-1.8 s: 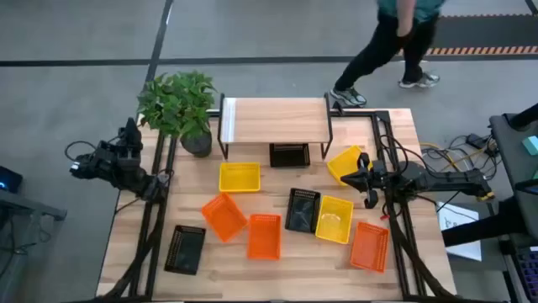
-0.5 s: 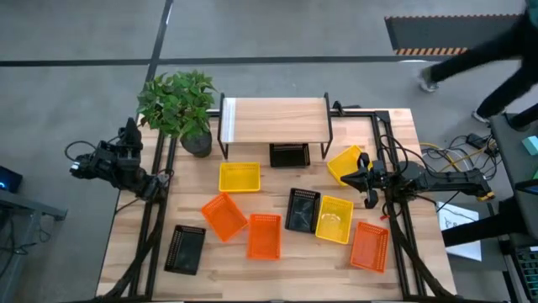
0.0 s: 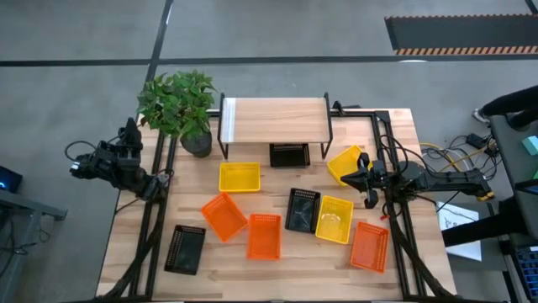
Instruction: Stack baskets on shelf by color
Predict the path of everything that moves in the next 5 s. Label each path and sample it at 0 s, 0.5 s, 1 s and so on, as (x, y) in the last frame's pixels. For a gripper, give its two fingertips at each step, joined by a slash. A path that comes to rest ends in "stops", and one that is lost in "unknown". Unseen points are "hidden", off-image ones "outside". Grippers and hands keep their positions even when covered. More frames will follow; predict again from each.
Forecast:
robot's left gripper: (137, 120)/(137, 120) (137, 120)/(137, 120) (137, 120)/(137, 120) (137, 120)/(137, 120) (137, 120)/(137, 120) (137, 120)/(137, 120) (137, 120)/(137, 120) (137, 120)/(137, 120) (195, 152)/(196, 153) (205, 164)/(205, 165) (240, 175)/(240, 176)

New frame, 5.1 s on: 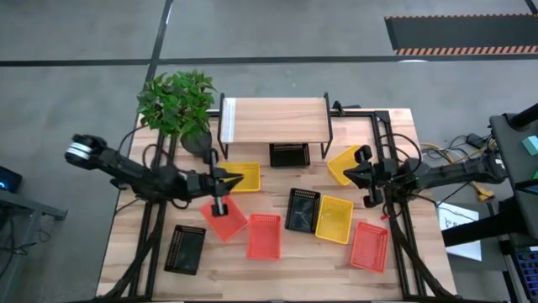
black plastic basket: (289, 154) (289, 154) (289, 154) (289, 154) (289, 154) (289, 154) (289, 154) (289, 154) (296, 161) (298, 167) (304, 190)
robot's left gripper: (244, 177)/(244, 177) (242, 175)/(242, 176) (240, 175)/(240, 175) (233, 170)/(233, 170) (226, 168)/(226, 169) (223, 167)/(223, 168) (223, 167)/(223, 168) (223, 167)/(223, 168) (223, 167)/(223, 168) (223, 167)/(223, 167) (218, 162)/(218, 163)
robot's right gripper: (336, 176)/(336, 176) (317, 189)/(317, 189) (308, 186)/(308, 186) (291, 173)/(291, 173) (272, 176)/(275, 167) (268, 178)/(271, 168) (269, 171)/(273, 162) (271, 170)/(274, 164) (275, 171)/(275, 171) (282, 187)/(282, 187) (304, 223)/(304, 223)

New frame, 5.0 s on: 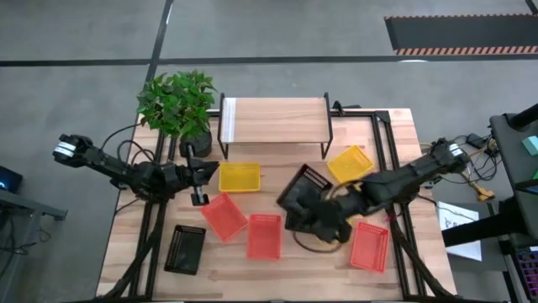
black plastic basket: (304, 190) (307, 197) (297, 180) (286, 150) (285, 141) (284, 140) (280, 137) (276, 125) (274, 119) (270, 119) (270, 116)
robot's right gripper: (304, 223)/(304, 223) (309, 233)/(309, 233) (298, 213)/(298, 213) (289, 176)/(289, 176) (287, 168)/(287, 168) (286, 165)/(286, 165) (281, 161)/(281, 161) (274, 150)/(274, 150) (271, 142)/(271, 142) (269, 141)/(269, 141) (266, 138)/(266, 137)

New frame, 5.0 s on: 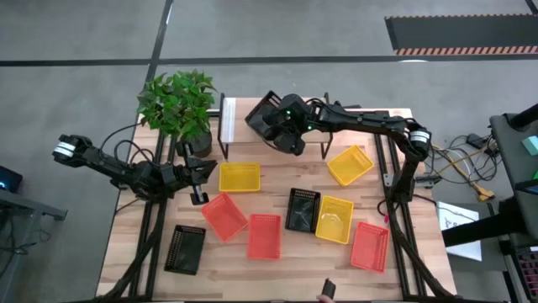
black plastic basket: (270, 116) (267, 119) (267, 119) (267, 119) (264, 116) (256, 114) (253, 114) stops
robot's right gripper: (266, 138)/(266, 137) (268, 139)/(264, 134) (267, 137)/(265, 131) (289, 135)/(289, 135) (283, 116)/(283, 116) (275, 109)/(275, 109) (266, 106)/(266, 106) (268, 105)/(268, 105) (279, 106)/(279, 106) (278, 110)/(278, 110) (267, 114)/(267, 114)

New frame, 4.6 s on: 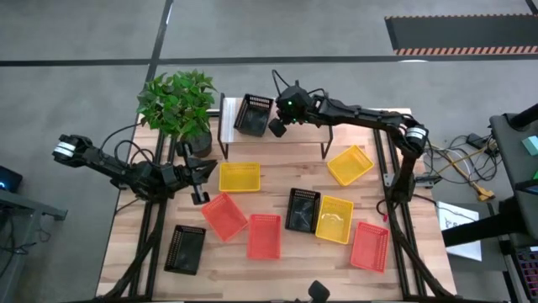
robot's right gripper: (276, 111)/(276, 111) (267, 114)/(267, 114) (267, 111)/(267, 111) (266, 110)/(266, 110) (275, 108)/(275, 108) (267, 132)/(267, 132) (267, 131)/(267, 131) (265, 141)/(265, 141) (263, 177)/(263, 177) (267, 194)/(267, 194) (260, 204)/(260, 204)

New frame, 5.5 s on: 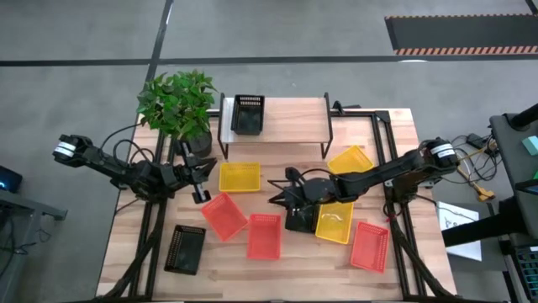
robot's right gripper: (269, 201)/(269, 201) (281, 198)/(281, 198) (282, 198)/(282, 198) (282, 195)/(282, 195) (281, 196)/(282, 192) (281, 198)/(282, 190) (279, 203)/(279, 194) (285, 210)/(286, 202) (295, 217)/(295, 209) (294, 214)/(295, 205) (294, 212)/(295, 204)

